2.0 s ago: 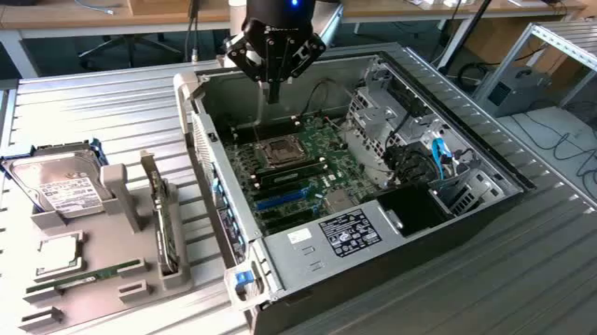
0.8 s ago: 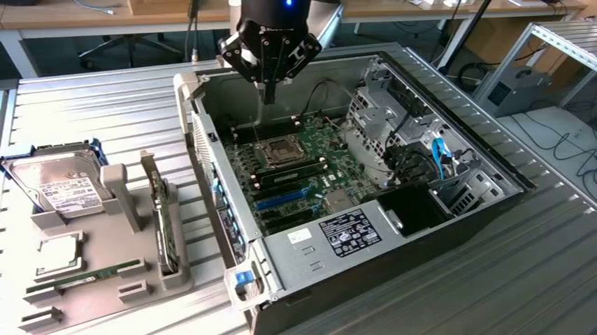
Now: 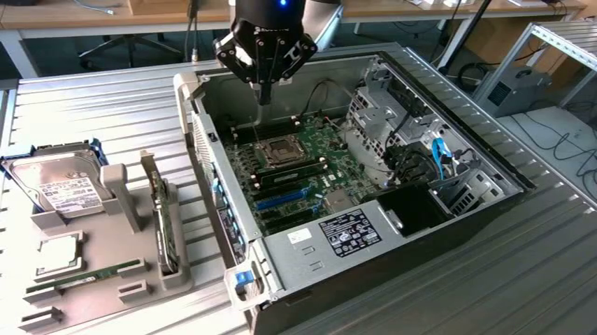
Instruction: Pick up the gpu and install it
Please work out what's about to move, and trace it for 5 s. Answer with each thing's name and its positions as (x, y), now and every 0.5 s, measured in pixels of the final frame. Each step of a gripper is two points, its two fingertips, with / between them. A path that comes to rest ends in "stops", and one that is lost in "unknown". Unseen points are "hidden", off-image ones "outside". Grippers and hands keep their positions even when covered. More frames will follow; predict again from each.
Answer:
gripper: (264, 100)/(264, 100) (262, 101)/(262, 101) (261, 101)/(260, 101) (258, 101)/(257, 101) (256, 102)/(255, 102) (254, 102)/(254, 102) (253, 102)/(252, 102) (250, 103)/(250, 103) stops

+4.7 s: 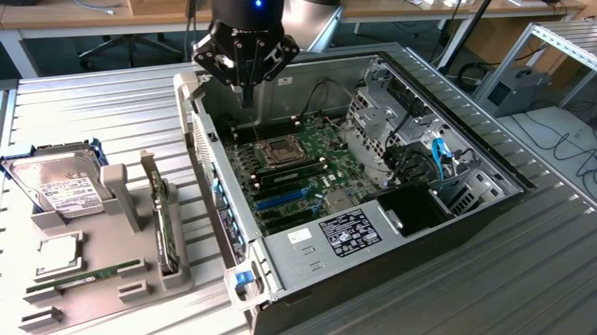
gripper: (247, 103)/(246, 103) (245, 104)/(245, 104) (244, 104)/(243, 104) (242, 104)/(242, 104) (241, 104)/(240, 104) (239, 105)/(239, 105) (238, 105)/(237, 105) (236, 105)/(236, 105) stops

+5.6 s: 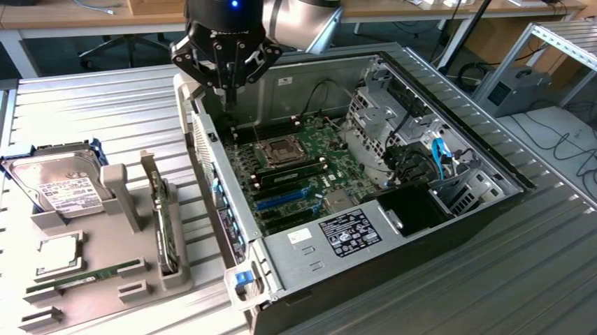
gripper: (230, 106)/(230, 106) (229, 106)/(229, 106) (227, 107)/(227, 107) (226, 107)/(225, 107) (224, 107)/(223, 107) (222, 107)/(222, 108) (221, 108)/(220, 108) (219, 108)/(219, 108) (217, 108)/(217, 108) stops

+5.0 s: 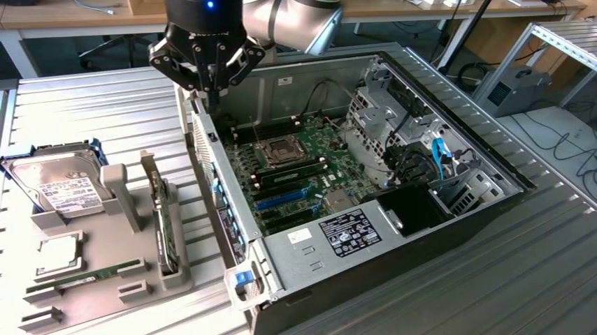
gripper: (214, 109)/(214, 109) (213, 109)/(212, 109) (211, 109)/(211, 109) (210, 110)/(209, 110) (208, 110)/(208, 110) (206, 110)/(206, 110) (204, 111)/(204, 111) (203, 111)/(202, 111) (201, 111)/(201, 111) stops

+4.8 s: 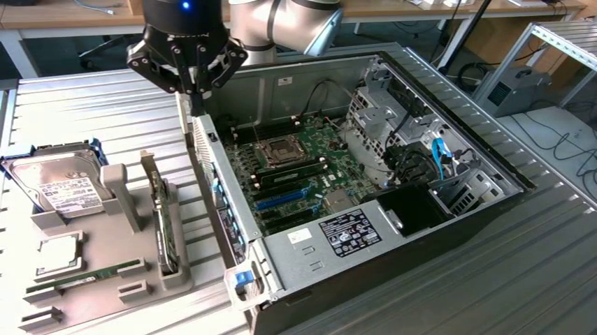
gripper: (199, 112)/(198, 112) (197, 112)/(196, 112) (194, 112)/(194, 112) (192, 113)/(191, 113) (190, 113)/(189, 113) (188, 113)/(187, 113) (186, 114)/(185, 114) stops

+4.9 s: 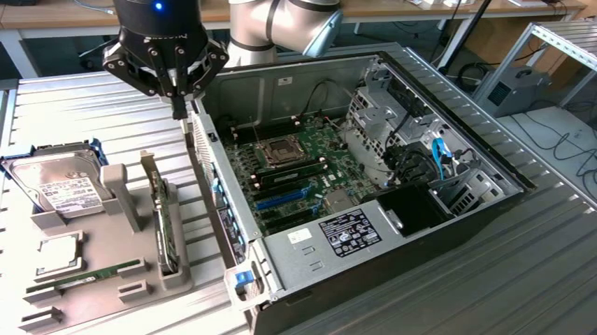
gripper: (182, 114)/(181, 114) (181, 115)/(180, 115) (179, 115)/(179, 115) (177, 115)/(177, 115) (175, 116)/(175, 116) (173, 116)/(172, 116) (170, 116)/(170, 116) (167, 117)/(167, 117) stops

